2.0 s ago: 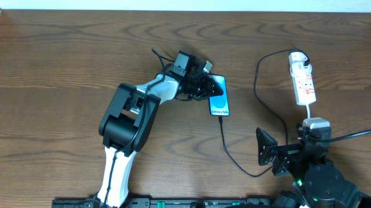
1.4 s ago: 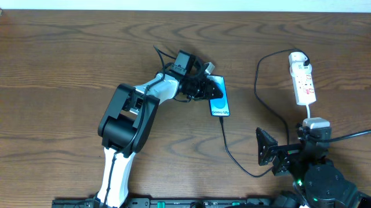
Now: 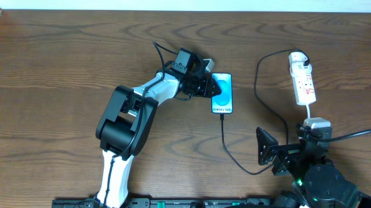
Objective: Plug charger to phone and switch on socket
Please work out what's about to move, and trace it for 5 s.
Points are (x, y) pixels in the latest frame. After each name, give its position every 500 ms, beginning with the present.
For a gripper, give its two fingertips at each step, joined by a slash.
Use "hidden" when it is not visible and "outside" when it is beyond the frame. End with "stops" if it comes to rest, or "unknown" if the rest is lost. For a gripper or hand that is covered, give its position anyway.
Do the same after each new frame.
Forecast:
robot's left gripper: (211, 91)/(220, 92) (191, 86)/(203, 87) (135, 72)/(156, 72) (90, 110)/(123, 107) (75, 145)/(111, 138) (74, 158)/(110, 151) (74, 158)/(110, 151) (74, 159)/(110, 151) (74, 159)/(110, 151) (73, 159)/(110, 151) (58, 176)/(93, 163)
robot's right gripper: (259, 128)/(295, 125) (264, 127)/(288, 125) (267, 114)/(267, 114) (297, 111)/(297, 111) (318, 83)/(318, 83) (318, 72)/(318, 72) (314, 74)/(314, 74) (312, 75)/(312, 75) (310, 76)/(310, 76) (309, 77)/(309, 77) (356, 32)/(356, 32)

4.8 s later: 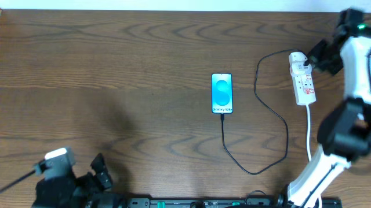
robot's left gripper: (65, 166)/(101, 155) (55, 182)/(90, 169) (48, 200)/(81, 181) (47, 201)/(80, 181) (50, 156)/(82, 142) (75, 125)/(101, 113) (83, 125)/(108, 115) stops
robot's right gripper: (318, 65)/(318, 65) outside outside outside outside outside outside outside outside outside outside

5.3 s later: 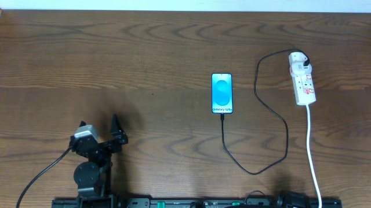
robot's right gripper: outside outside outside outside (344, 147)/outside (342, 114)/outside (325, 97)/(347, 115) (309, 112)/(332, 122) (286, 113)/(311, 120) (280, 116)/(312, 120) (271, 118)/(304, 117)

